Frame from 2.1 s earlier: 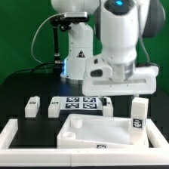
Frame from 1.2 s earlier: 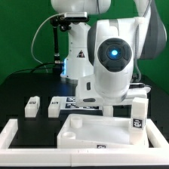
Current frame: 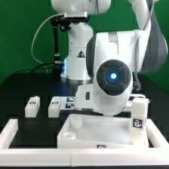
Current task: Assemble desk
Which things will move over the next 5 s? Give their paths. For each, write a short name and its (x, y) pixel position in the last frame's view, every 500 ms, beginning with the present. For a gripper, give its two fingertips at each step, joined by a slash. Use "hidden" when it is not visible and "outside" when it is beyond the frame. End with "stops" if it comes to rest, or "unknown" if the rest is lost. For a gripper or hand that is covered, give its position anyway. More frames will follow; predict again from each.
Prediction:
white desk leg: (107, 107) (107, 107) (106, 104) (101, 89) (100, 90) (94, 88) (81, 93) (65, 95) (68, 104) (69, 111) (69, 114)
gripper: (98, 110)/(119, 111) (104, 110)/(114, 111) (104, 110)/(113, 111) (96, 89)/(107, 89) (96, 90)/(106, 89) (84, 78)/(96, 76) (69, 81)/(81, 80) (59, 74)/(72, 74) (62, 83)/(75, 83) (65, 91)/(77, 92) (64, 95)/(76, 96)

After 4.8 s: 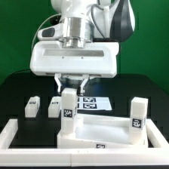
white desk leg: (69, 114) (69, 114) (69, 114) (69, 115) (69, 115) (71, 116) (76, 119) (80, 121) (78, 121) (78, 121) (77, 122)
white desk leg: (138, 121) (138, 121) (137, 121) (137, 121) (137, 121) (143, 120) (147, 121) (149, 121) stops
white desk top: (104, 134) (103, 134) (103, 133) (103, 133) (103, 133) (106, 134) (110, 136) (112, 137) stops
gripper: (64, 94)/(77, 95) (60, 95)/(79, 96) (56, 95)/(84, 97) (58, 98)/(86, 98) (55, 102)/(83, 102) (64, 102)/(75, 102) (74, 104)/(79, 106) (77, 104)/(86, 108) (73, 106)/(97, 108) (64, 109)/(94, 107) (71, 109)/(84, 109)

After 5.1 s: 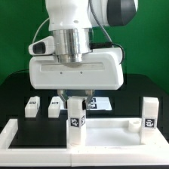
white desk leg: (77, 122) (78, 122) (78, 122) (78, 122) (78, 122) (78, 123) (79, 123) (80, 123) (78, 123) (77, 123) (75, 123)
gripper: (71, 108)/(83, 109) (76, 108)/(81, 111) (69, 108)/(90, 111) (63, 110)/(93, 108) (66, 113)/(90, 109) (71, 111)/(84, 111) (78, 109)/(83, 113) (79, 110)/(83, 115) (66, 111)/(90, 115) (59, 114)/(89, 112) (68, 114)/(81, 114)

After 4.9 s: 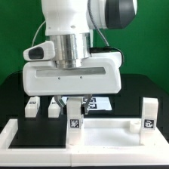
gripper: (67, 114)/(81, 113) (68, 112)/(79, 114) (76, 110)/(76, 115) (78, 111)/(75, 116) (79, 108)/(74, 118) (93, 87)/(89, 96) (104, 89)/(103, 98) (109, 89)/(109, 99) (108, 98)/(108, 107) (111, 114)/(112, 125) (111, 117)/(112, 127)

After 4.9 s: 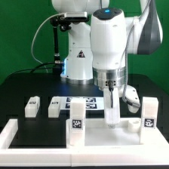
white desk leg: (78, 123) (72, 120) (72, 120) (72, 122) (79, 122) (100, 121) (123, 118) (131, 117) (133, 117) (134, 114) (135, 110)
white desk leg: (149, 121) (143, 121) (143, 121) (143, 120) (142, 114) (133, 106) (120, 98) (115, 97) (114, 97) hidden hidden
white desk top: (112, 137) (106, 135) (106, 135) (105, 135) (103, 132) (101, 130) (102, 128) (106, 128) (107, 129) (106, 129) (105, 129)
gripper: (111, 116)/(112, 127) (112, 121)/(112, 123) (112, 121)/(112, 122) (111, 121)/(112, 122) (96, 118)/(97, 119) (90, 117)/(92, 118) (75, 118)/(77, 118) (74, 120)/(76, 119) (74, 122)/(76, 122) (70, 124)/(72, 124) (73, 129)/(74, 128)

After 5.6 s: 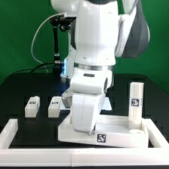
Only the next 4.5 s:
white desk leg: (136, 106) (136, 106) (137, 107) (139, 108) (137, 108) (135, 108) stops
white desk leg: hidden hidden (77, 103) (78, 104) (77, 106) (75, 108) stops
white desk top: (104, 129) (103, 128) (108, 131) (111, 134) (111, 135) (110, 137) stops
gripper: (85, 135)/(85, 134) (88, 134)/(88, 133) (95, 137)/(95, 136) (100, 145)/(101, 143) (98, 148)/(99, 141) (97, 152)/(99, 138) (91, 134)/(94, 121) (69, 121)/(83, 110) (40, 110)/(65, 103) (28, 101)/(57, 99)

